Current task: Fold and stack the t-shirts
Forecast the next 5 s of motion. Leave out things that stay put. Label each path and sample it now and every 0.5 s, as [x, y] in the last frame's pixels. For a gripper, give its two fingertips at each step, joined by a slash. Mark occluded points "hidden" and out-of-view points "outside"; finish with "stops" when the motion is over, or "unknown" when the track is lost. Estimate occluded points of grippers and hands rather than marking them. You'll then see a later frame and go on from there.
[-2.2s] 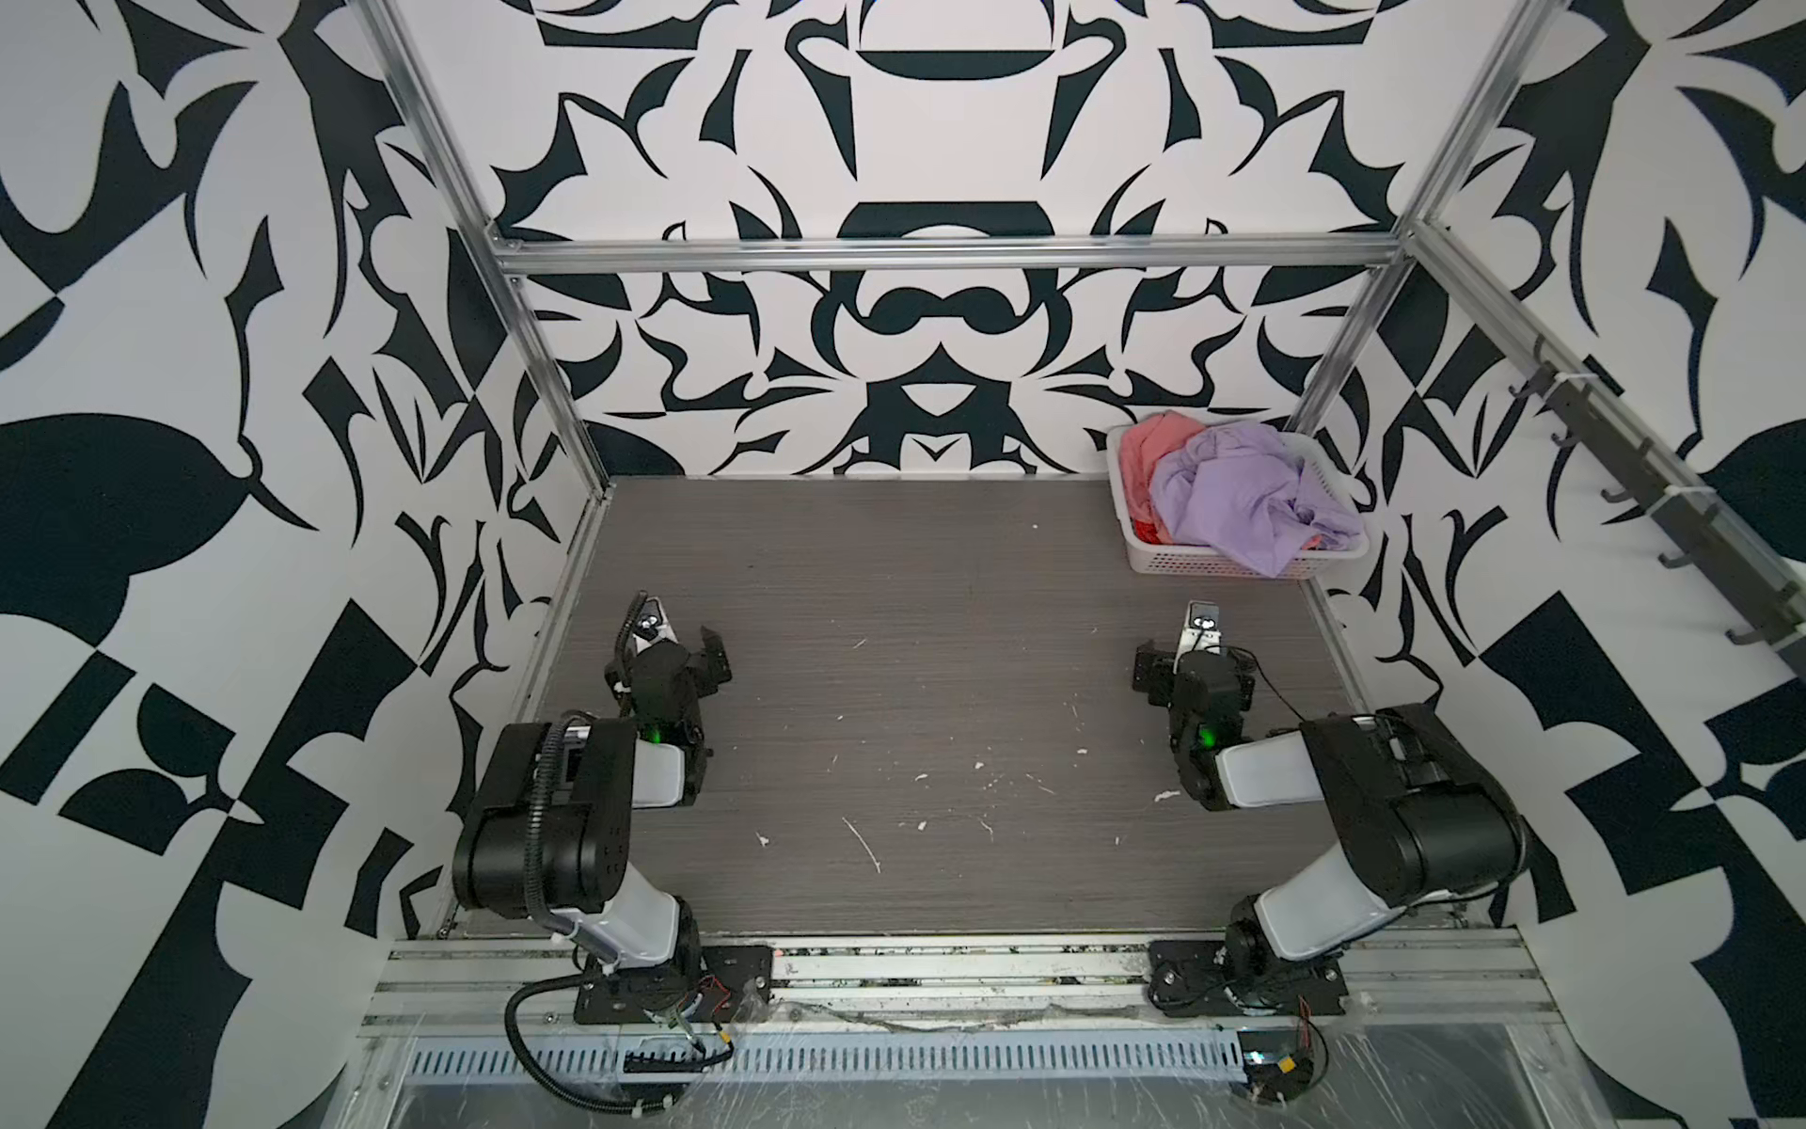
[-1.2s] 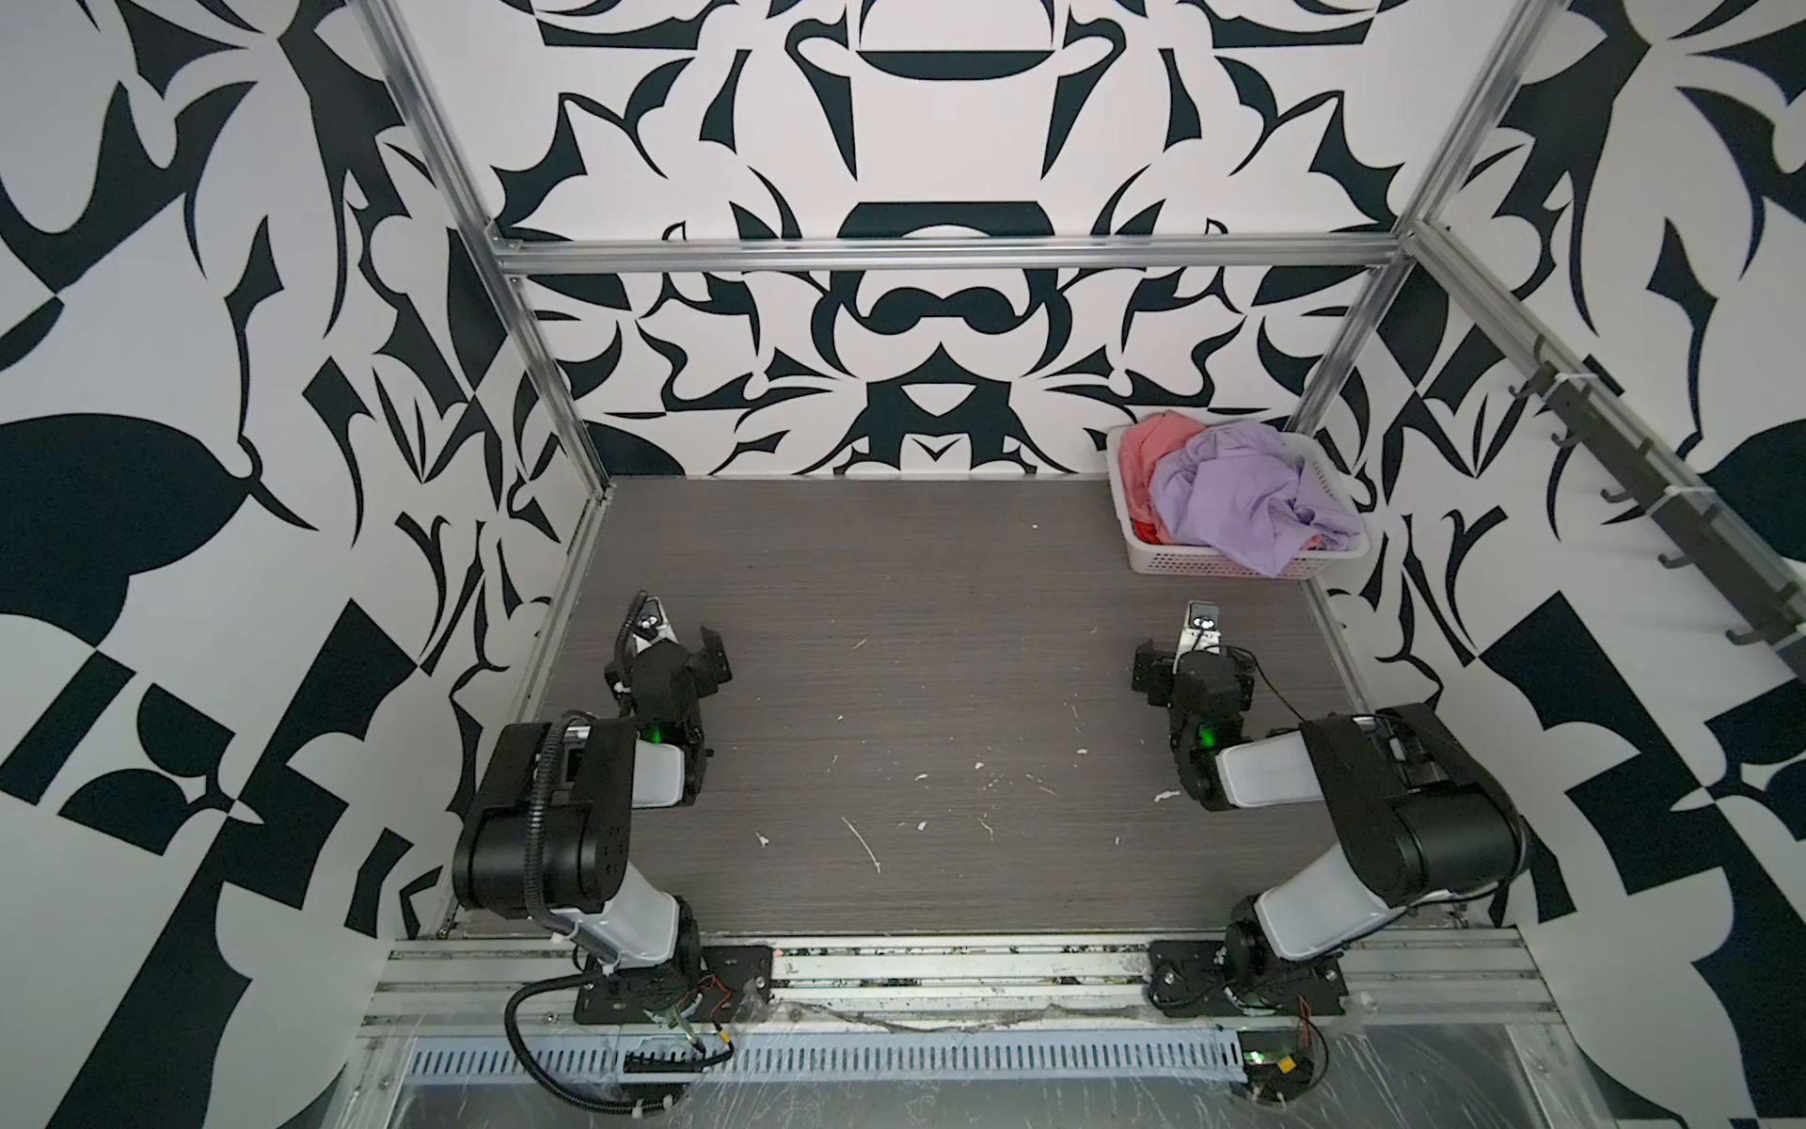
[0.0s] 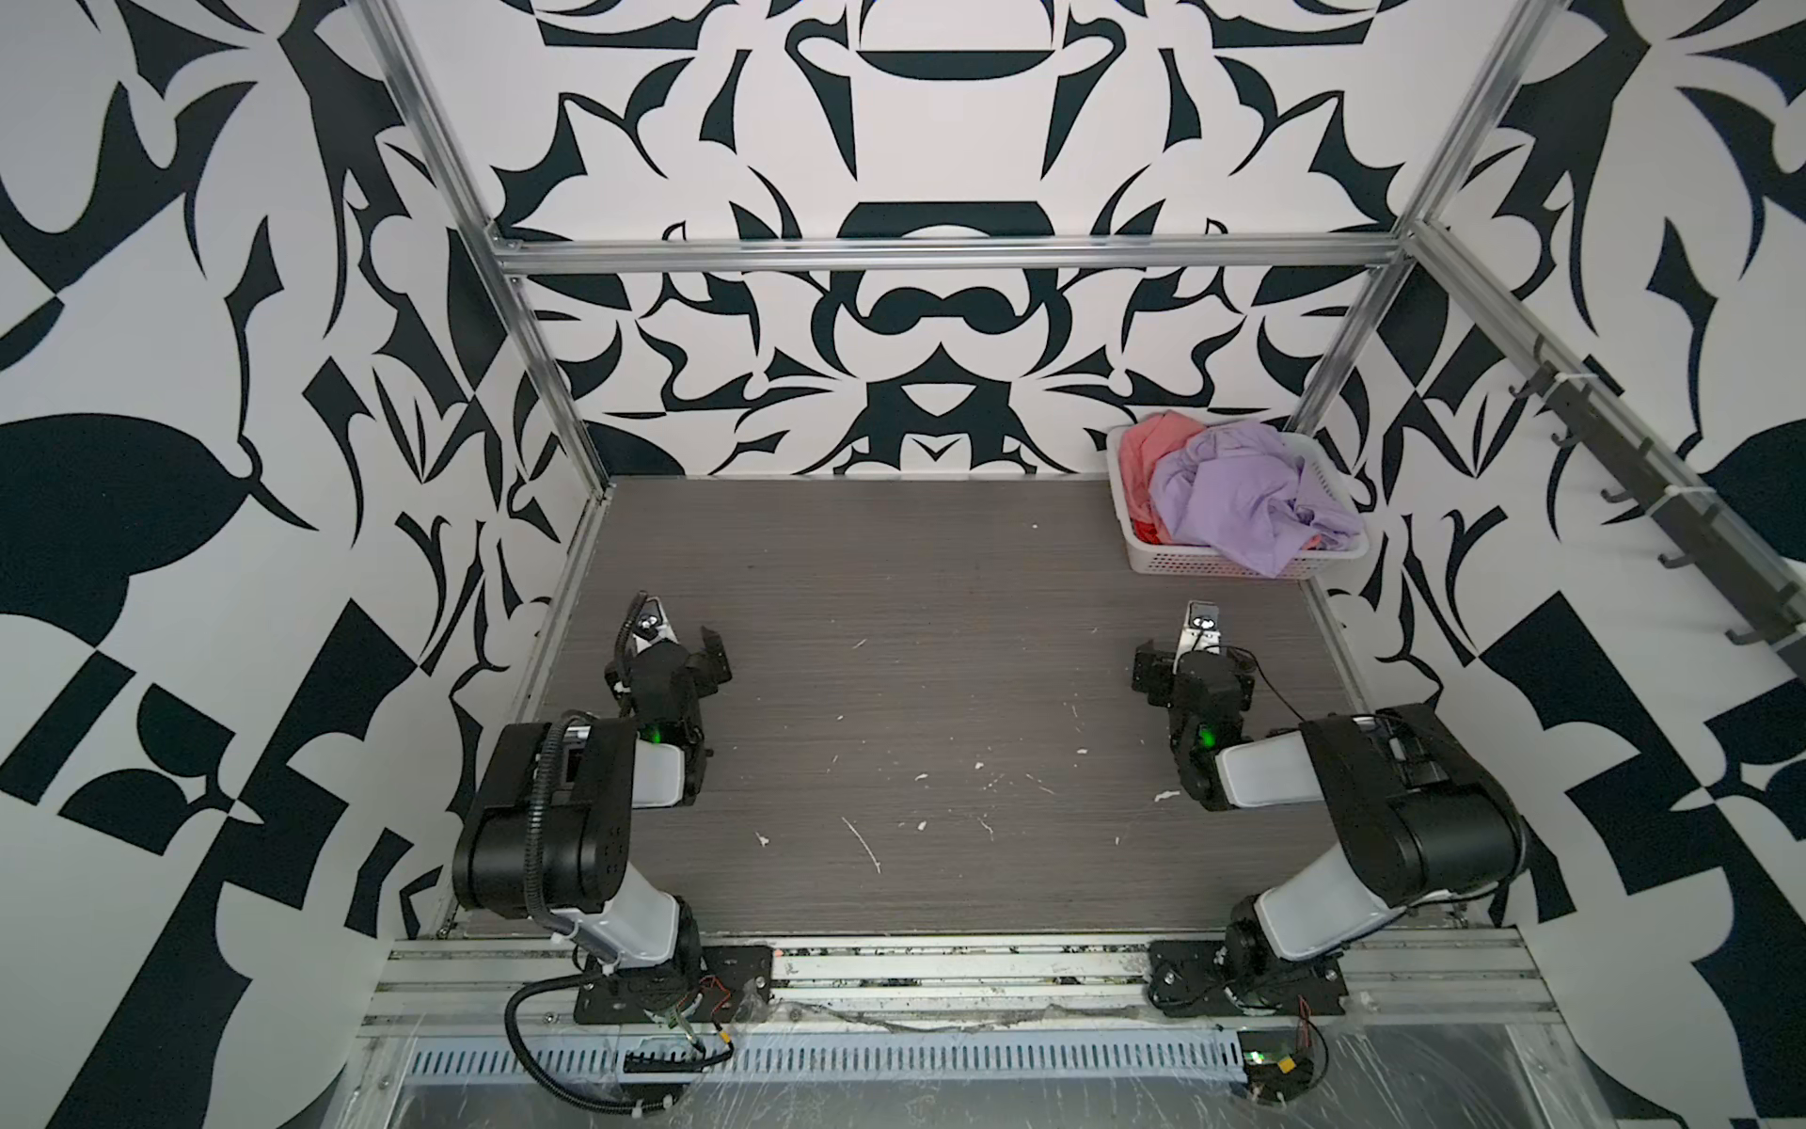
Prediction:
purple t-shirt: [1250, 497] [1250, 497] [1250, 497] [1250, 497] [1250, 497] [1252, 497] [1257, 496] [1242, 491] [1118, 490] [1022, 588] [1047, 681]
robot's left gripper: [631, 651]/[700, 629] [631, 651]/[700, 629] [636, 604]/[709, 586] [785, 509]/[842, 472] [858, 482]/[903, 447] [946, 476]/[990, 453] [973, 492]/[1023, 479] [963, 501]/[1014, 490] [940, 495]/[993, 485] [826, 462]/[885, 452] [775, 565]/[841, 547]
robot's right gripper: [1154, 642]/[1226, 650] [1158, 618]/[1233, 624] [1119, 552]/[1179, 580] [987, 529]/[1040, 548] [1025, 483]/[1085, 508] [1155, 478]/[1214, 500] [1177, 494]/[1206, 502] [1210, 477]/[1211, 477] [1166, 358]/[1167, 358] [1153, 335]/[1154, 335] [1141, 551]/[1188, 574]

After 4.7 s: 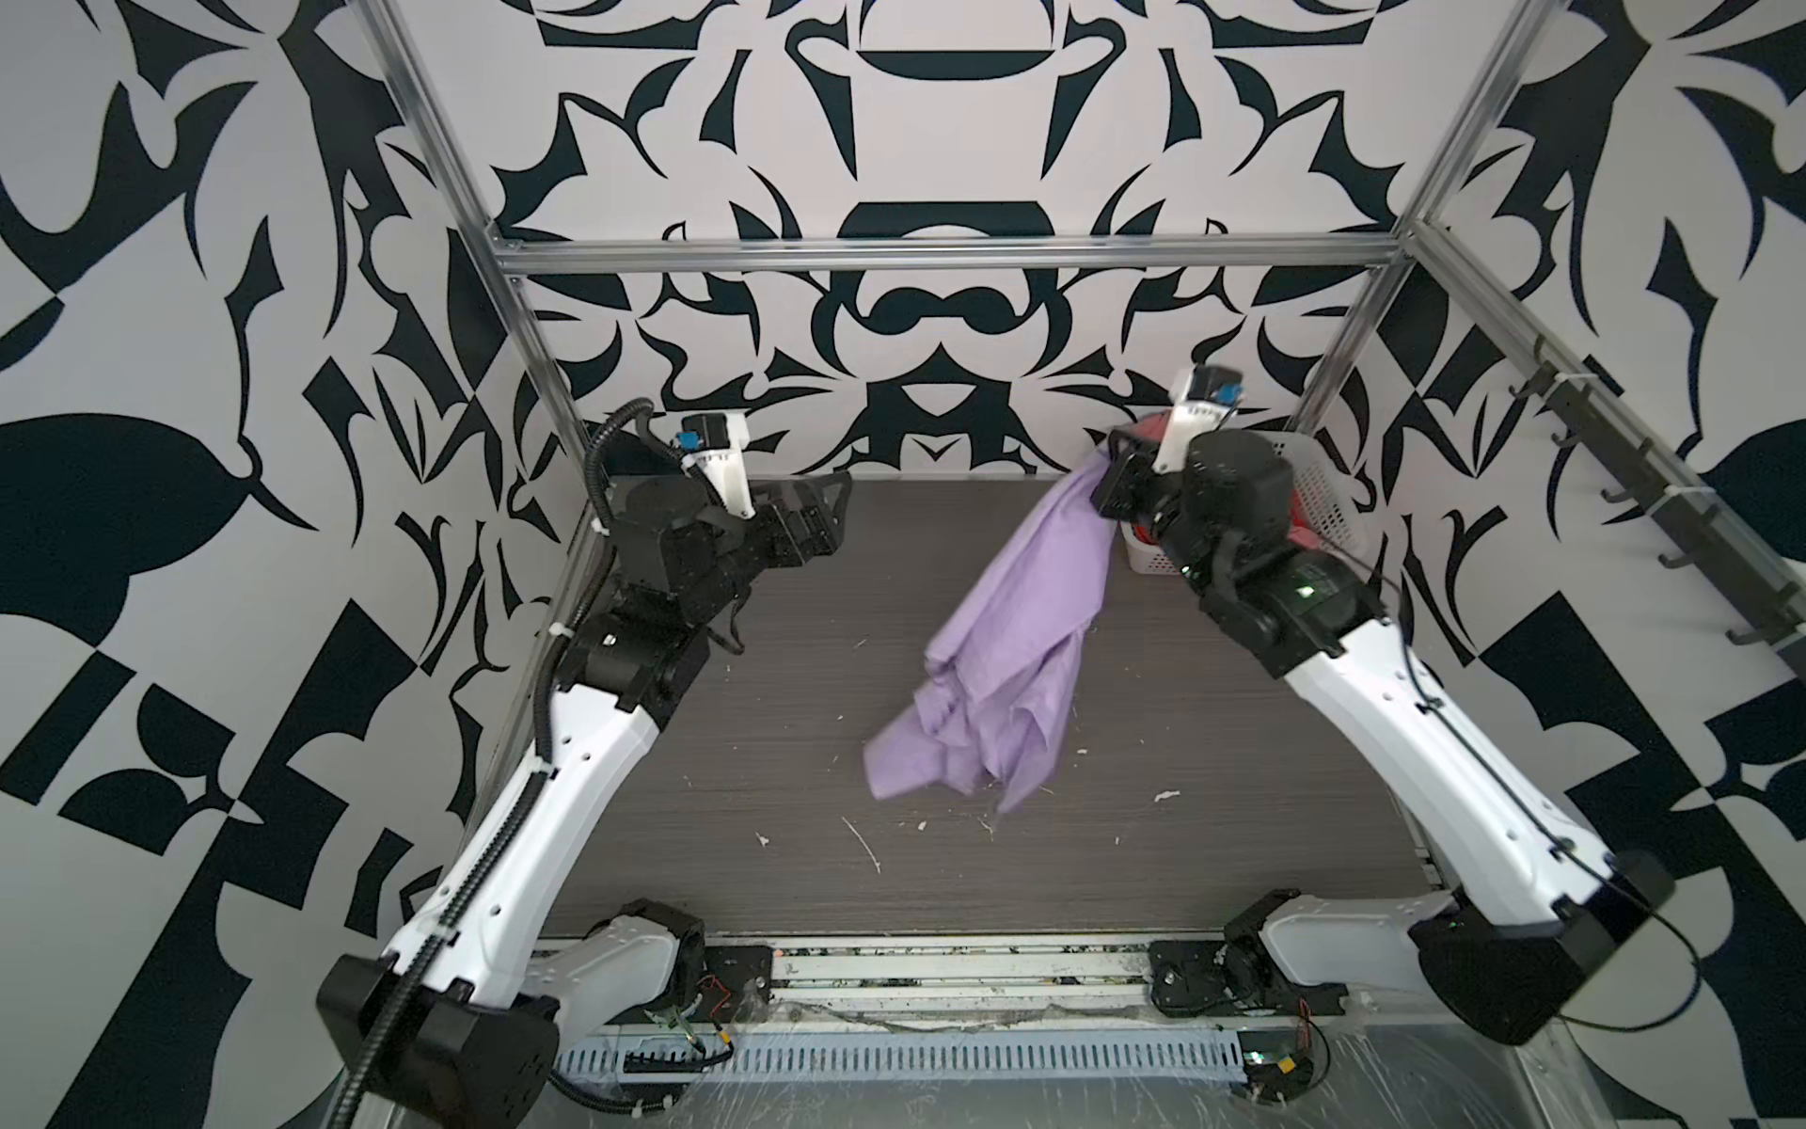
purple t-shirt: [1005, 652] [1075, 700] [1075, 700] [1075, 700] [1056, 707] [1023, 723] [992, 746] [980, 749] [956, 741] [916, 730] [871, 723]
robot's left gripper: [781, 489]/[849, 478] [810, 605]/[874, 592] [896, 736]/[957, 744] [945, 738]/[990, 744] [976, 727]/[977, 727] [930, 714]/[931, 714] [873, 772]/[876, 771] [872, 767]/[874, 766] [860, 756]/[862, 755] [798, 697]/[800, 696] [812, 687]/[814, 685]
robot's right gripper: [1114, 441]/[1117, 442] [1146, 528]/[1192, 552] [1056, 649]/[1109, 664] [1071, 693]/[1124, 707] [1074, 664]/[1124, 679] [973, 605]/[1024, 606] [904, 651]/[951, 646] [910, 686]/[946, 681] [955, 676]/[955, 676] [1177, 554]/[1177, 554] [1066, 633]/[1086, 639]

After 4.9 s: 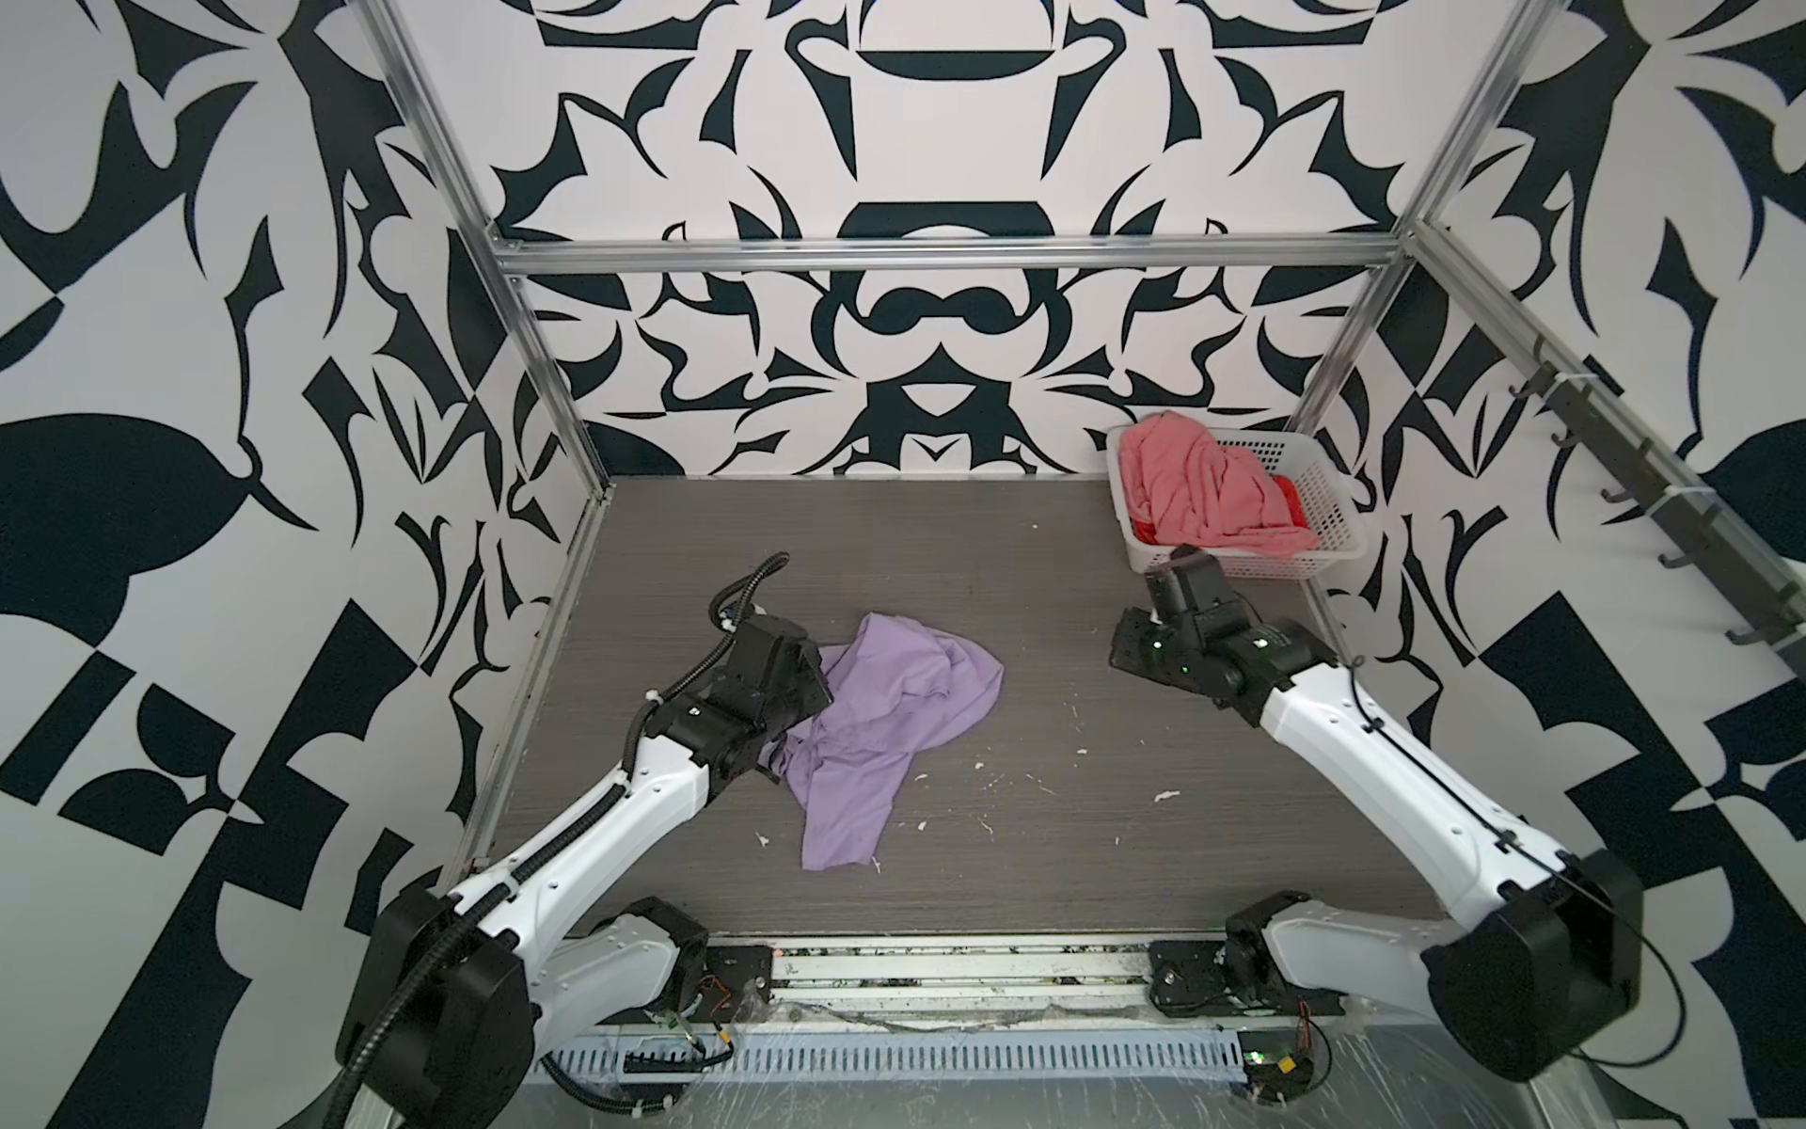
purple t-shirt: [872, 723] [869, 724] [866, 725] [870, 715] [890, 664] [905, 627] [918, 601] [914, 677] [918, 728] stops
robot's left gripper: [810, 680]/[812, 679] [796, 674]/[798, 673] [806, 665]/[808, 664] [800, 659]/[802, 658] [765, 633]/[768, 631] [734, 475]/[736, 474] [667, 410]/[669, 409] [696, 516]/[698, 514] [735, 613]/[736, 612] stops
robot's right gripper: [1119, 643]/[1125, 645] [916, 660]/[952, 673] [825, 711]/[860, 729] [836, 674]/[837, 674] [958, 572]/[958, 572] [1184, 451]/[1185, 451] [1244, 471]/[1245, 471] [1152, 632]/[1204, 633] [1121, 669]/[1171, 685] [1088, 718]/[1118, 735] [1075, 746]/[1099, 758]

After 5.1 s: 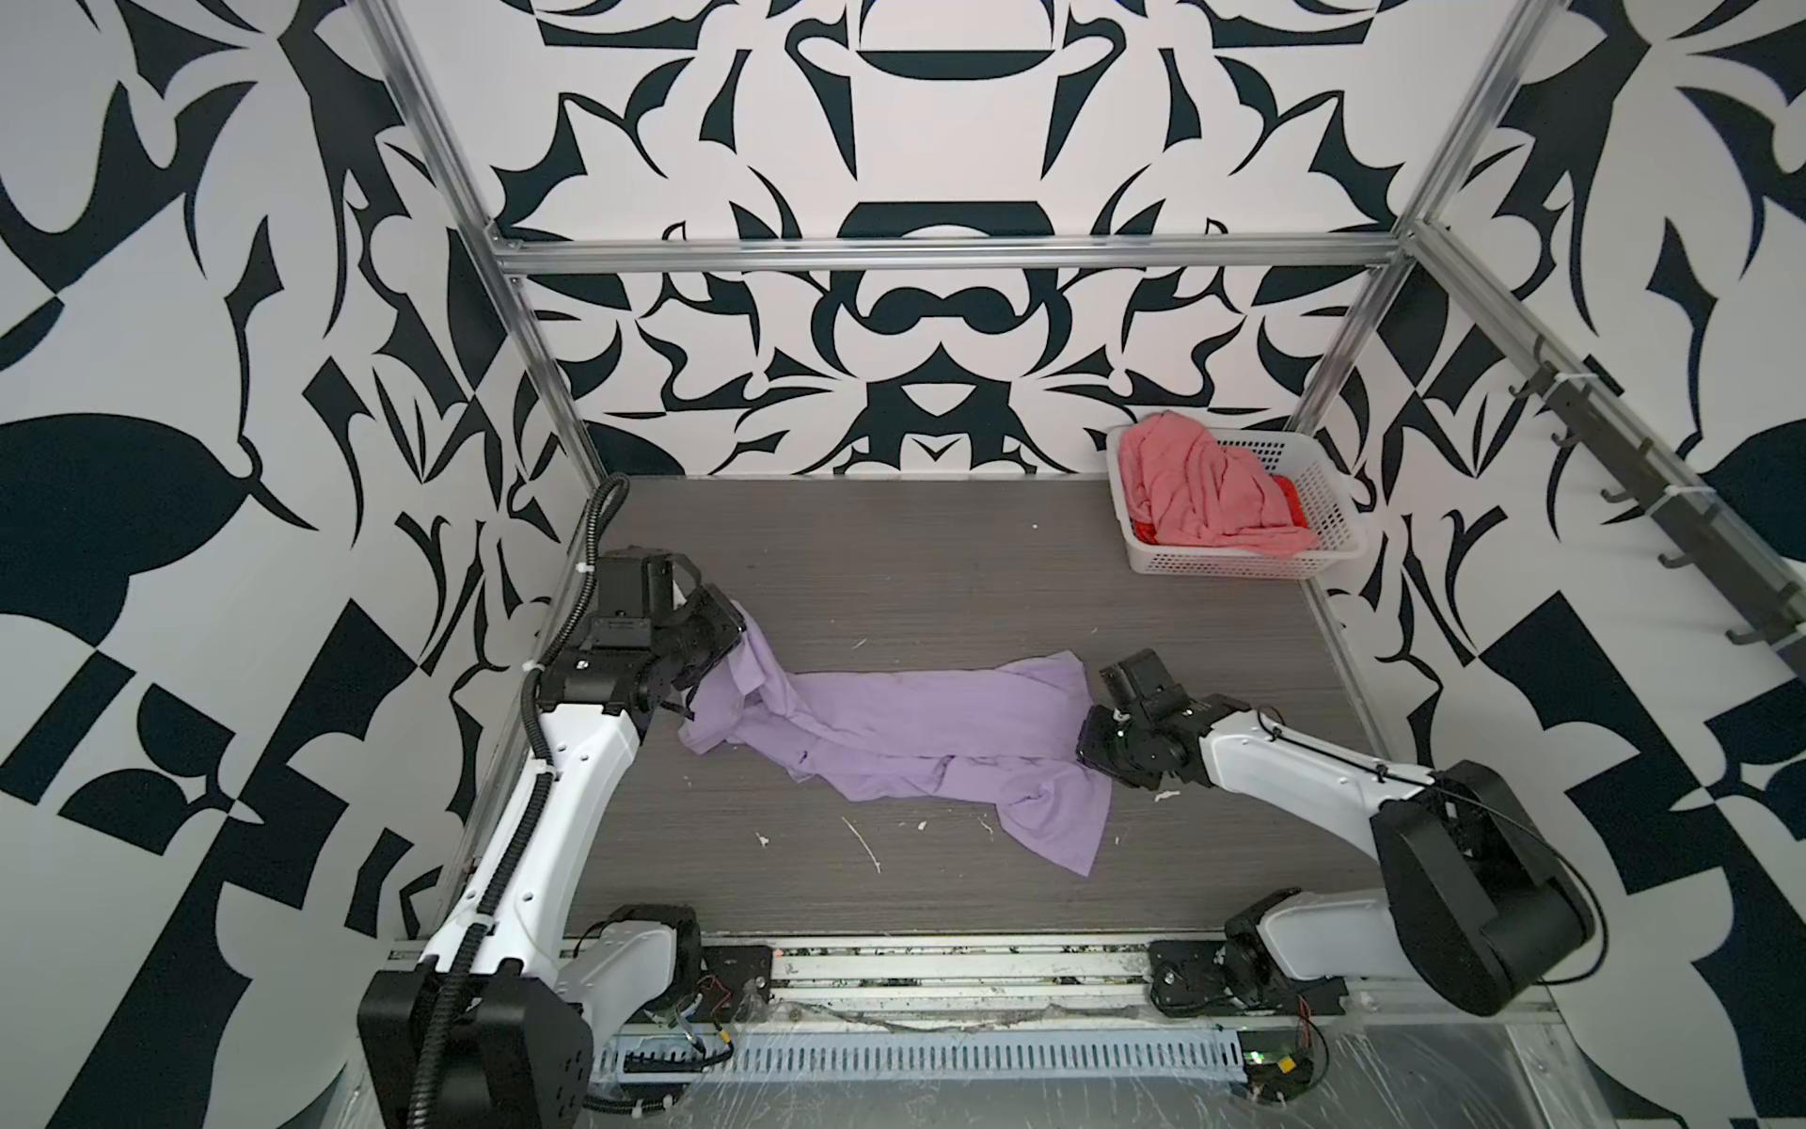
purple t-shirt: [920, 734] [920, 734] [964, 751] [1006, 768] stops
robot's left gripper: [737, 619]/[738, 617] [735, 618]/[737, 617] [746, 627]/[748, 625] [766, 697]/[770, 695] [770, 688]/[798, 669] [735, 691]/[768, 661] [770, 730]/[791, 699] [776, 715]/[788, 693] [787, 735]/[801, 711] [797, 721]/[803, 706] [801, 708]/[802, 707]
robot's right gripper: [1076, 749]/[1097, 760] [1084, 751]/[1085, 751] [1114, 719]/[1115, 720] [1210, 709]/[1211, 709] [1181, 710]/[1182, 711] [1170, 704]/[1170, 705] stops

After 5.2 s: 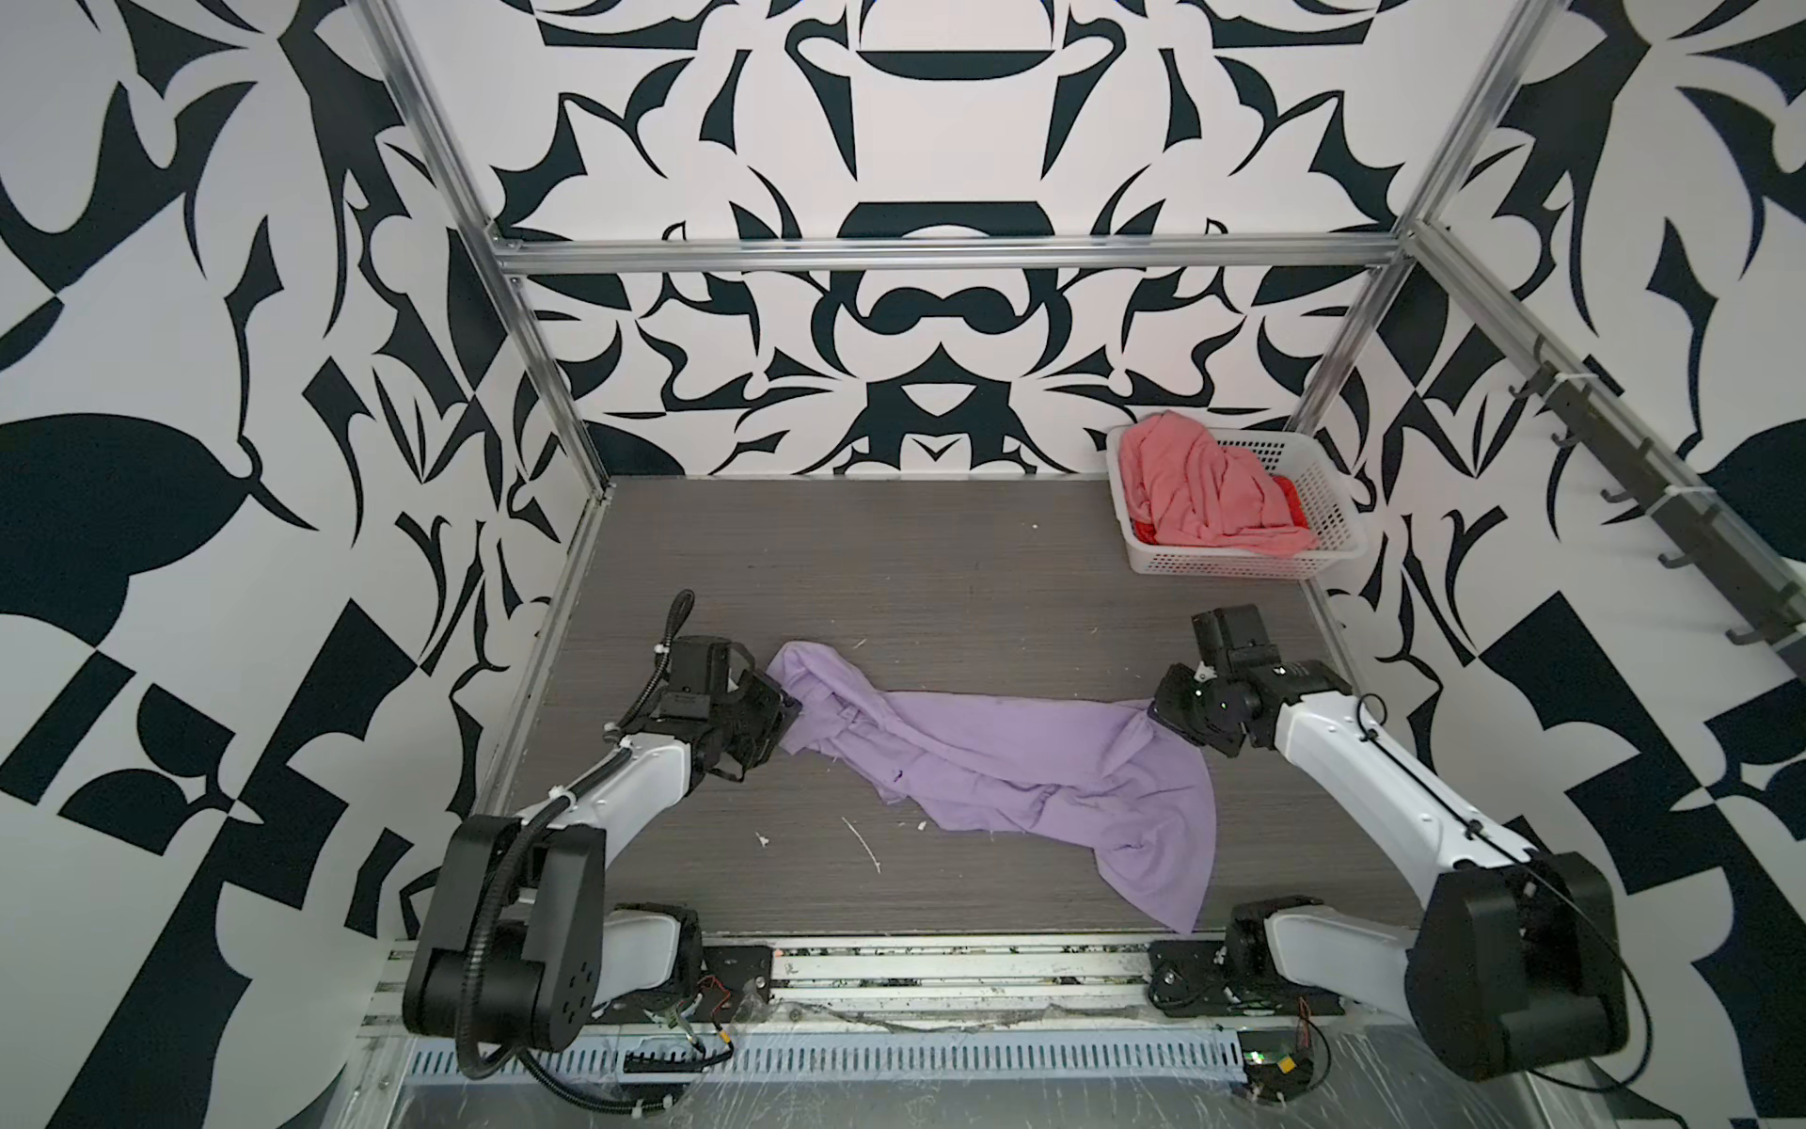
purple t-shirt: [1016, 771] [1007, 756] [900, 624] [624, 648] [647, 653] [897, 530] [1011, 628] [1027, 680] [1038, 714] stops
robot's left gripper: [799, 707]/[799, 705] [749, 594]/[750, 593] [580, 393]/[582, 392] [512, 376]/[514, 375] [727, 401]/[728, 400] [852, 184]/[853, 184] [808, 561]/[810, 560] [773, 643]/[774, 642] stops
robot's right gripper: [1165, 716]/[1166, 716] [1173, 637]/[1174, 638] [1297, 430]/[1298, 430] [1394, 373]/[1395, 373] [1253, 476]/[1254, 476] [1256, 512]/[1257, 512] [1226, 540]/[1227, 541] [1159, 635]/[1184, 652] [1106, 620]/[1132, 639] [1077, 610]/[1096, 624] [1085, 625]/[1101, 636]

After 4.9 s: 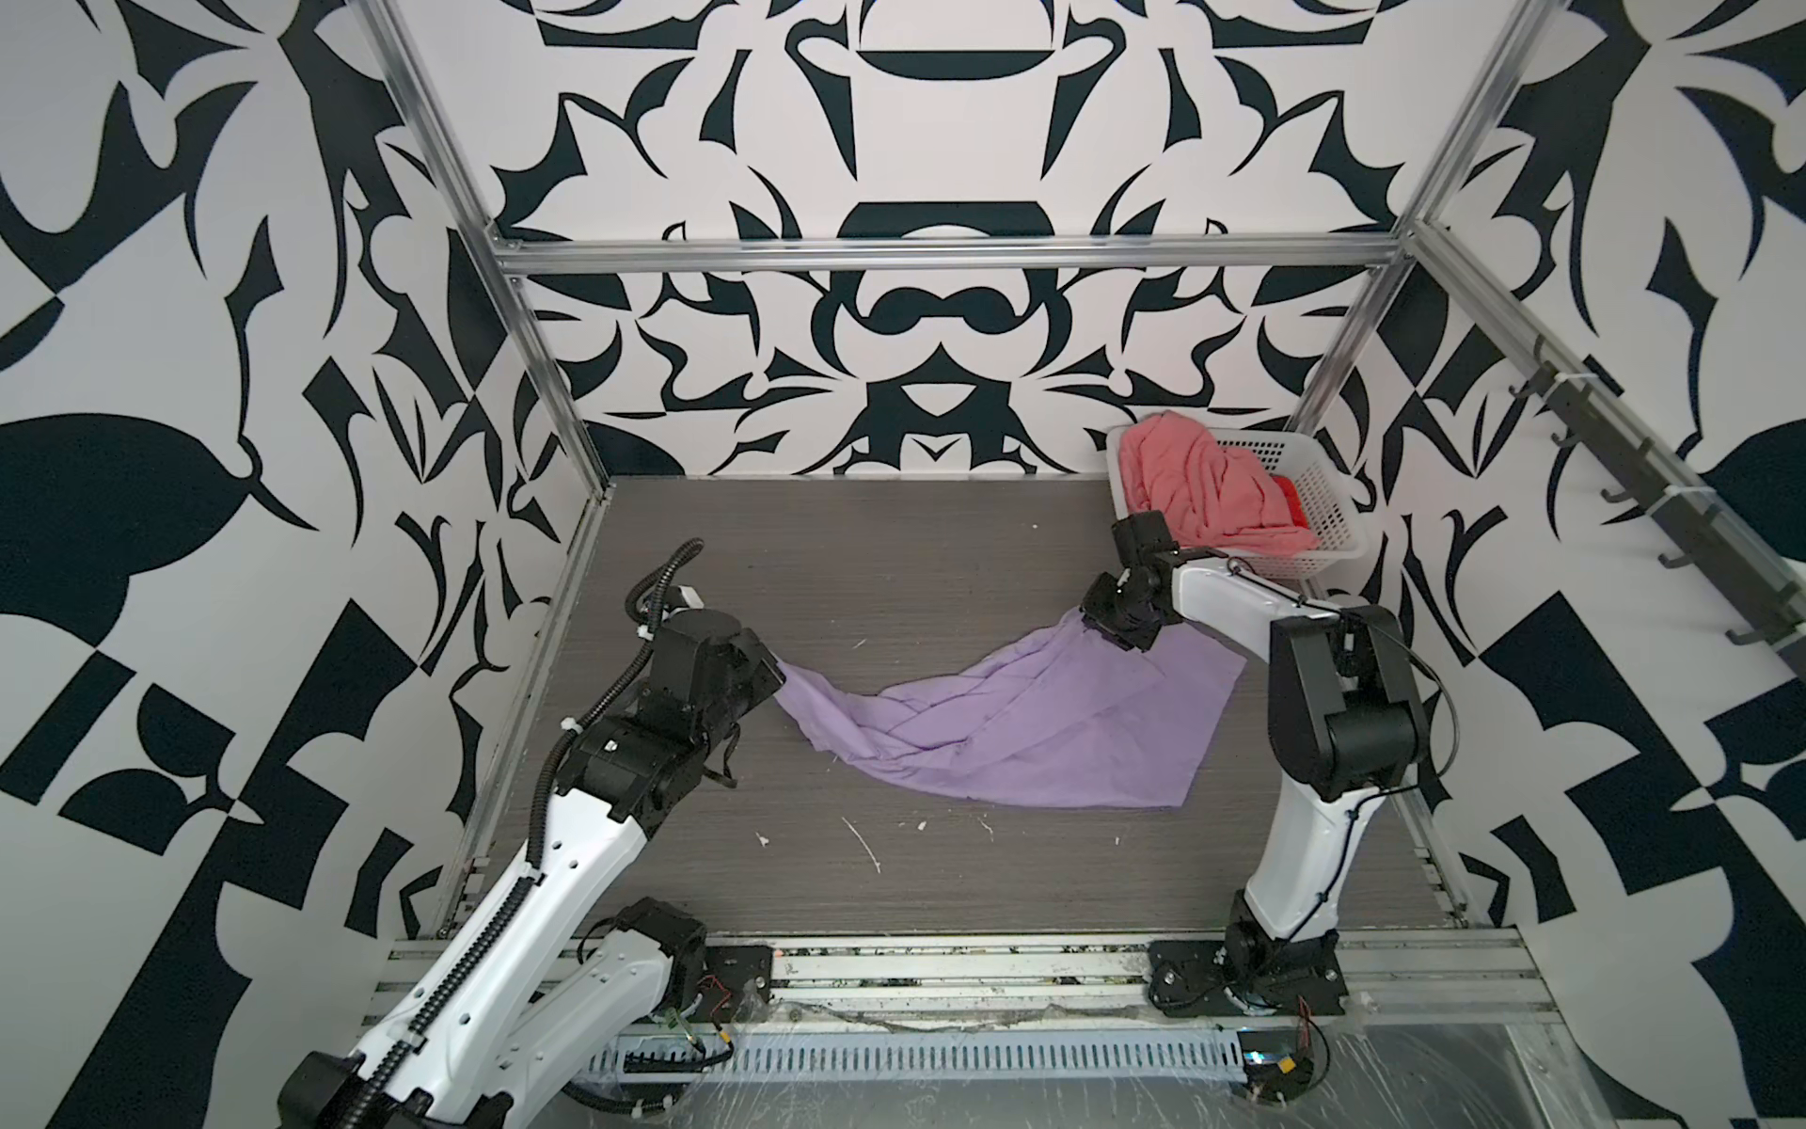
purple t-shirt: [1038, 714] [1038, 714] [1038, 712] [1020, 704] [1037, 637] [1020, 640] [991, 699] stops
robot's left gripper: [760, 650]/[761, 649] [762, 645]/[763, 644] [763, 641]/[765, 640] [757, 622]/[758, 622] [726, 518]/[728, 517] [727, 499]/[728, 499] [751, 682]/[752, 680] [760, 692]/[761, 691] [765, 678]/[766, 677] [755, 658]/[756, 657] [749, 658]/[749, 657]
robot's right gripper: [1085, 623]/[1101, 633] [1085, 628]/[1097, 635] [1099, 627]/[1100, 628] [1180, 587]/[1181, 587] [1274, 461]/[1275, 462] [1271, 511]/[1271, 511] [1180, 773]/[1181, 774] [1170, 833]/[1171, 834] [1150, 809]/[1169, 844] [1146, 813]/[1162, 842] [1159, 806]/[1159, 806]

